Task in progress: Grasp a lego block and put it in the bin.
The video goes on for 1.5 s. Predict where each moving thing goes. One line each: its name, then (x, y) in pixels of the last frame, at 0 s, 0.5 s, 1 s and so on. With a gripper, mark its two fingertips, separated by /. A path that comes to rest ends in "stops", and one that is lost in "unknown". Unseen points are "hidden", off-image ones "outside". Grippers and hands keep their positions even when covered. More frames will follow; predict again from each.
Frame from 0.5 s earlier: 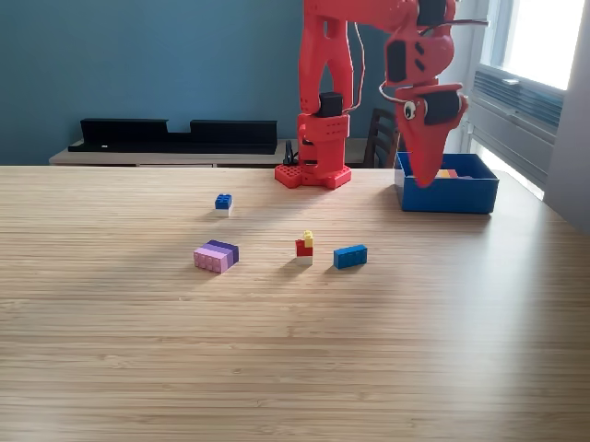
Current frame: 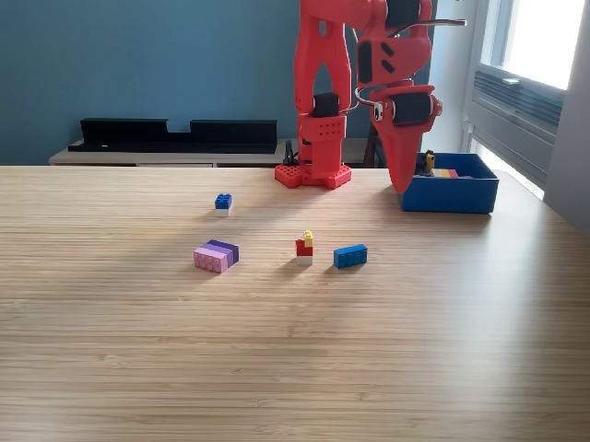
gripper: (403, 193)/(403, 193) (401, 194)/(401, 194) (374, 199)/(374, 199) (280, 195)/(280, 195)

